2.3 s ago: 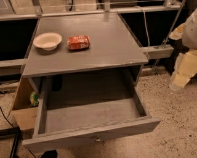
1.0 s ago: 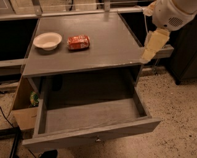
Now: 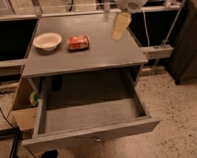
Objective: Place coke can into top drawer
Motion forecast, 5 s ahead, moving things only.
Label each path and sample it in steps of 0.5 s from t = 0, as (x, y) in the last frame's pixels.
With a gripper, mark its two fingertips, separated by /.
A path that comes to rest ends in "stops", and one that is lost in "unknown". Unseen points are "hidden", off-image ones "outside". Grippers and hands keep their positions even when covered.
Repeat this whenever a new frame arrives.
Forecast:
robot gripper with yellow fingers: (114, 41)/(118, 2) (105, 42)/(108, 6) (96, 43)/(97, 10) (89, 44)/(90, 13) (89, 44)/(90, 15) (88, 45)/(89, 17) (87, 46)/(87, 19) (84, 46)/(85, 21) (83, 48)/(83, 23) (82, 49)/(82, 25) (81, 50)/(81, 27)

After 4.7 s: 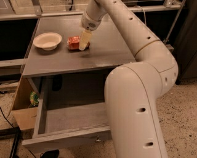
red coke can: (78, 43) (78, 43) (78, 43) (78, 43) (78, 42) (78, 42) (78, 39) (78, 42) (78, 57) (79, 59) (81, 64)
robot gripper with yellow fingers: (82, 49)/(82, 26) (81, 50)/(81, 27) (80, 50)/(80, 30) (80, 49)/(80, 33) (80, 47)/(80, 36) (80, 47)/(80, 35) (80, 45)/(80, 33) (81, 48)/(81, 36) (80, 64)/(81, 50) (81, 67)/(82, 52) (83, 72)/(84, 56)

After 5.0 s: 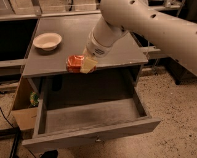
red coke can: (81, 64) (82, 75) (84, 84) (87, 90) (90, 96) (90, 96) (93, 98) (95, 100) (96, 102) (95, 104) (95, 105)
robot gripper with yellow fingers: (83, 72)/(84, 56) (84, 84)/(85, 67) (86, 92)/(87, 75) (89, 98)/(89, 82) (92, 103)/(91, 87) (93, 103)/(92, 88) (96, 105)/(95, 90) (98, 107)/(97, 93) (99, 109)/(98, 95) (98, 111)/(97, 97) (98, 112)/(96, 98)

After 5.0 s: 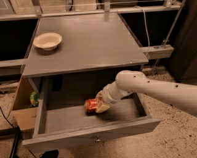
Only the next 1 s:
robot gripper with yellow fingers: (98, 112)/(96, 98) (98, 112)/(97, 97) (98, 113)/(97, 94)

